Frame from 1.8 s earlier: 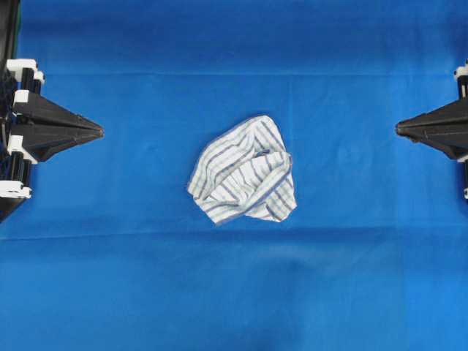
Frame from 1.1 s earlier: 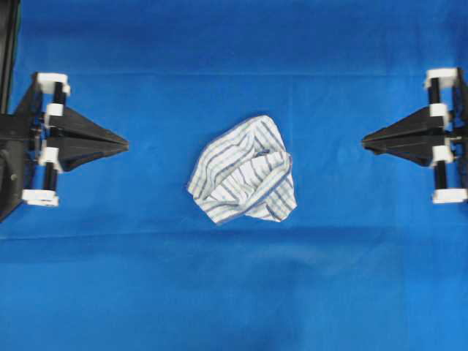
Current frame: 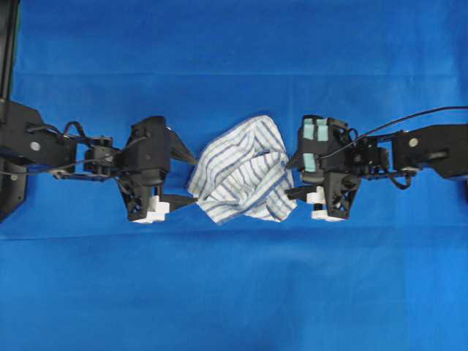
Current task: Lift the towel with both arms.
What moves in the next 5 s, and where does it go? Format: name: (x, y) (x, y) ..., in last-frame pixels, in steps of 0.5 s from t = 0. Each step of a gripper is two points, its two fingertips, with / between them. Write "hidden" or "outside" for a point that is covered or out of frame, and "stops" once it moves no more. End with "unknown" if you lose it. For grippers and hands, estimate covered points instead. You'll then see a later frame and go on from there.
blue-striped white towel: (244, 173) (245, 170) (245, 167) (239, 147) (229, 107) (221, 70) (227, 102) (239, 153) (243, 155) stops
robot's left gripper: (200, 158)/(199, 203) (207, 171)/(206, 198) (207, 178)/(207, 184) (200, 155)/(199, 163) (162, 110)/(162, 120) (145, 71)/(144, 83) (147, 28)/(148, 83) (155, 32)/(155, 114) (201, 111)/(196, 176) (203, 141)/(200, 193) (208, 156)/(205, 202)
robot's right gripper: (287, 200)/(288, 160) (283, 190)/(284, 171) (279, 179)/(279, 166) (273, 141)/(274, 124) (276, 87)/(277, 66) (287, 52)/(289, 26) (287, 63)/(290, 15) (284, 87)/(289, 8) (282, 137)/(286, 77) (282, 170)/(286, 123) (285, 190)/(288, 149)

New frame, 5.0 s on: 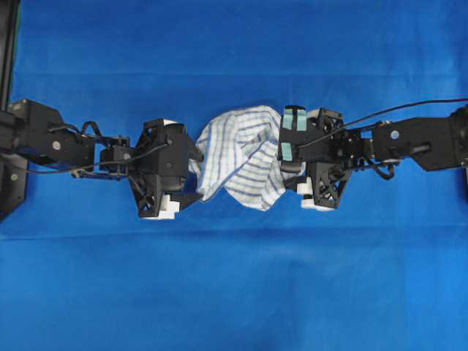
blue-striped white towel: (243, 155) (242, 158) (239, 160) (223, 127) (205, 89) (195, 66) (197, 98) (199, 130) (200, 151) stops
robot's left gripper: (208, 156)/(205, 202) (207, 165)/(205, 197) (203, 176)/(202, 184) (189, 143)/(189, 153) (154, 78)/(154, 91) (138, 43)/(138, 58) (141, 41)/(141, 63) (156, 30)/(156, 108) (178, 97)/(178, 155) (180, 148)/(177, 196) (187, 165)/(184, 209)
robot's right gripper: (285, 190)/(288, 149) (282, 187)/(284, 155) (279, 174)/(280, 158) (262, 134)/(265, 113) (259, 76)/(262, 48) (259, 41)/(263, 9) (260, 53)/outside (262, 77)/(272, 0) (262, 136)/(268, 80) (255, 186)/(259, 141) (250, 199)/(254, 159)

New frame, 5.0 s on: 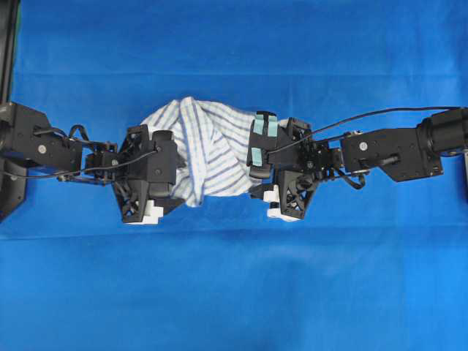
blue-striped white towel: (200, 151) (202, 150) (204, 150) (208, 128) (211, 90) (213, 54) (228, 93) (246, 146) stops
robot's left gripper: (188, 165)/(184, 209) (187, 176)/(185, 198) (187, 179)/(187, 186) (190, 144)/(190, 152) (181, 73)/(181, 84) (167, 17)/(168, 31) outside/(173, 68) outside/(180, 81) (214, 85)/(211, 153) (216, 121)/(213, 176) (218, 147)/(215, 194)
robot's right gripper: (250, 199)/(254, 159) (250, 188)/(252, 171) (251, 182)/(252, 168) (256, 143)/(258, 127) (285, 85)/(289, 65) (306, 39)/(311, 13) (304, 61)/outside (306, 66)/outside (295, 115)/(307, 52) (284, 161)/(291, 110) (281, 193)/(286, 150)

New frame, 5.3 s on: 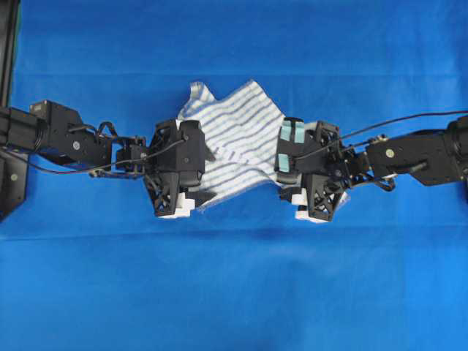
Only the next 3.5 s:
blue-striped white towel: (246, 146) (244, 147) (244, 150) (241, 146) (224, 105) (232, 121) (240, 137) (245, 147)
robot's left gripper: (219, 156)/(218, 200) (217, 178)/(217, 184) (217, 175)/(217, 178) (190, 137)/(190, 142) (138, 71)/(138, 77) (135, 49)/(135, 57) (134, 4)/(132, 99) (170, 53)/(167, 133)
robot's right gripper: (281, 202)/(285, 161) (280, 188)/(282, 173) (273, 183)/(275, 167) (272, 133)/(275, 112) (269, 77)/(273, 49) (277, 63)/(282, 30) (274, 87)/(287, 1) (275, 119)/(286, 48)

